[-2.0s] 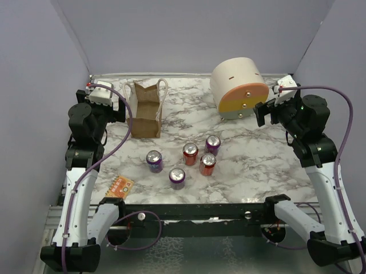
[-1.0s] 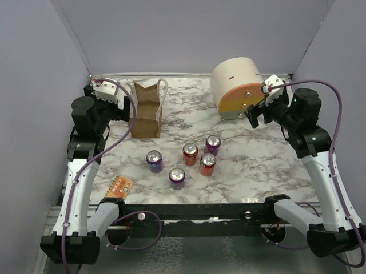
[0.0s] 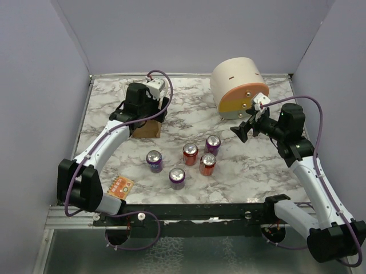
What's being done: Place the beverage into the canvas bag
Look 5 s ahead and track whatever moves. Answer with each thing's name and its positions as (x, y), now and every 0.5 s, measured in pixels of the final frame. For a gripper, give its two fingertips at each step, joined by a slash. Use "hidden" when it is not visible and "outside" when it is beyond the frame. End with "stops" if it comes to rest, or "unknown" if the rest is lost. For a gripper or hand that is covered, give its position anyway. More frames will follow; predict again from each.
brown canvas bag: (146, 110) (146, 110) (154, 114) (164, 121) stops
purple soda can: (154, 162) (154, 162) (154, 162) (154, 162) (154, 162) (154, 162) (154, 161) (155, 159) (161, 134) hidden hidden
robot's left gripper: (152, 106)/(167, 113) (159, 112)/(166, 114) (166, 114)/(167, 115) (176, 125)/(183, 127) (162, 119)/(174, 132) (147, 148)/(155, 167) (153, 153)/(159, 167) (154, 153)/(159, 165) (156, 124)/(163, 139) (160, 97)/(170, 108) (160, 99)/(172, 108)
robot's right gripper: (231, 127)/(246, 110) (230, 128)/(245, 111) (231, 130)/(245, 112) (227, 137)/(237, 118) stops

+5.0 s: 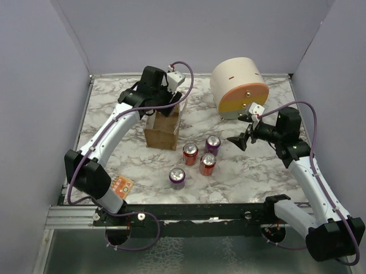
robot's left gripper: (160, 99)/(172, 108) (159, 106)/(170, 112) (158, 104)/(169, 110) (156, 105)/(167, 110) (156, 106)/(167, 112) (155, 105)/(166, 112) (152, 103)/(167, 111) (149, 88)/(166, 97) (165, 102)/(178, 119) (182, 130)/(186, 149) (188, 136)/(189, 156)

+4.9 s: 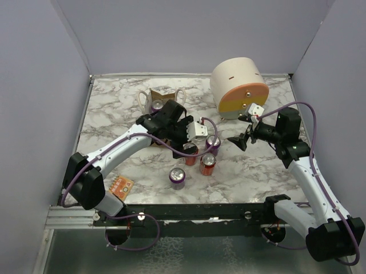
red soda can: (190, 154) (190, 154) (191, 153) (191, 154) (192, 144) (169, 121) (162, 113) (163, 113) (164, 116) (162, 120) (159, 122)
robot's left gripper: (188, 136)/(189, 156) (190, 141)/(192, 159) (193, 144)/(194, 158) (193, 145)/(194, 158) (191, 136)/(192, 151) (169, 111)/(176, 126) (153, 98)/(165, 108) (158, 100)/(169, 109) (160, 105)/(171, 113) (158, 112)/(169, 120) (156, 115)/(166, 122)

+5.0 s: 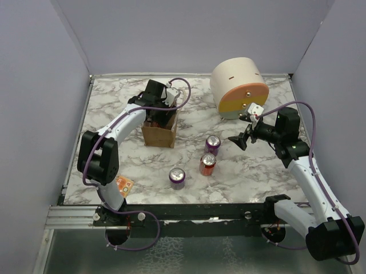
robot's left gripper: (156, 115)/(166, 122) (153, 115)/(164, 122) (152, 115)/(164, 121) (152, 115)/(164, 122) (150, 111)/(164, 119) (148, 105)/(162, 113) (154, 98)/(168, 107) (166, 96)/(177, 109) (181, 143)/(182, 161) (175, 162)/(171, 182) (179, 169)/(174, 188)

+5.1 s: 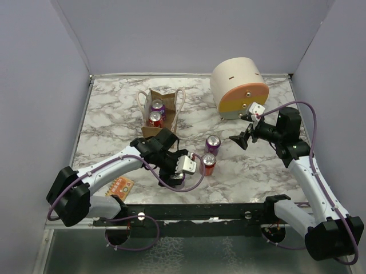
purple soda can: (177, 179) (178, 174) (179, 145) (164, 117) (167, 108) (170, 107) (169, 110) (169, 112) (169, 115) stops
robot's left gripper: (181, 169)/(176, 188) (181, 170)/(179, 184) (179, 137)/(180, 153) (154, 104)/(165, 116) (160, 97)/(172, 107) (164, 97)/(176, 105) (163, 100)/(174, 106) (165, 103)/(175, 110) (166, 107)/(175, 115) (167, 110)/(175, 119) (167, 111)/(175, 120)
robot's right gripper: (230, 136)/(241, 117) (230, 136)/(241, 117) (230, 136)/(241, 117) (229, 128)/(241, 109) (227, 134)/(238, 116) stops

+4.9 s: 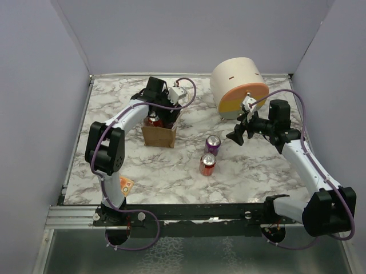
robot's left gripper: (167, 111)/(175, 120) (167, 110)/(176, 120) (166, 110)/(176, 121) (165, 101)/(175, 113) (160, 91)/(171, 105) (186, 112)/(189, 131) (197, 155)/(195, 172) (203, 157)/(202, 175) (209, 158)/(209, 176) (212, 159)/(213, 174) (212, 160)/(212, 174)
robot's right gripper: (226, 135)/(237, 119) (226, 135)/(237, 119) (226, 135)/(237, 119) (226, 136)/(237, 120) (226, 135)/(237, 119) (227, 135)/(238, 119) (231, 132)/(244, 117) (235, 132)/(248, 117) stops

